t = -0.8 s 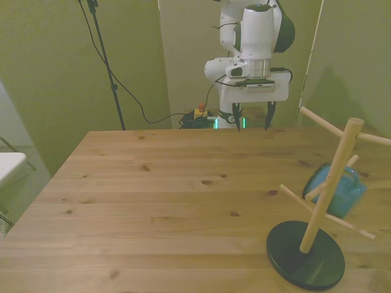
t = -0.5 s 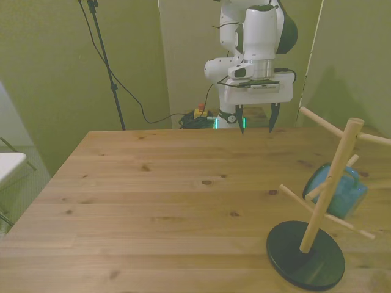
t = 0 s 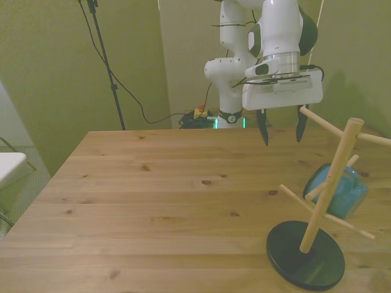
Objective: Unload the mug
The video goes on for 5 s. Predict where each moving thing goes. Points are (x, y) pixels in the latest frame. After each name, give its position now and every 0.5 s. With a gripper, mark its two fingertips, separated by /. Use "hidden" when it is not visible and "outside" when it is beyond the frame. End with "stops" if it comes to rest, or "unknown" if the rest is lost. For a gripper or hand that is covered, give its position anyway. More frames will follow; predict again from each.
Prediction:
blue enamel mug: (335, 190) (335, 190) (335, 190) (336, 190) (336, 190) (338, 191) (343, 192) (345, 189) (338, 179) (343, 171) (368, 168)
gripper: (268, 142)/(298, 139) (289, 155)/(321, 151) (315, 173)/(349, 166) (323, 187)/(357, 181) (333, 190)/(367, 183) (342, 187)/(363, 183) (349, 186)/(357, 184) (354, 184)/(354, 184) (352, 172)/(352, 172) (359, 163)/(359, 163) (380, 159)/(380, 159)

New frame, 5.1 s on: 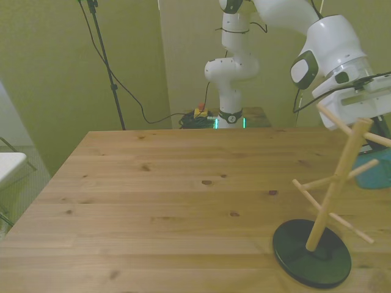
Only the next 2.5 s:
blue enamel mug: (373, 167) (318, 146) (257, 141) (214, 161) (211, 173) (213, 173)
gripper: (388, 158)/(388, 158) (365, 143)/(365, 143) (265, 140)/(265, 140) (225, 165)/(225, 165) (225, 174)/(225, 174) (224, 172)/(226, 172)

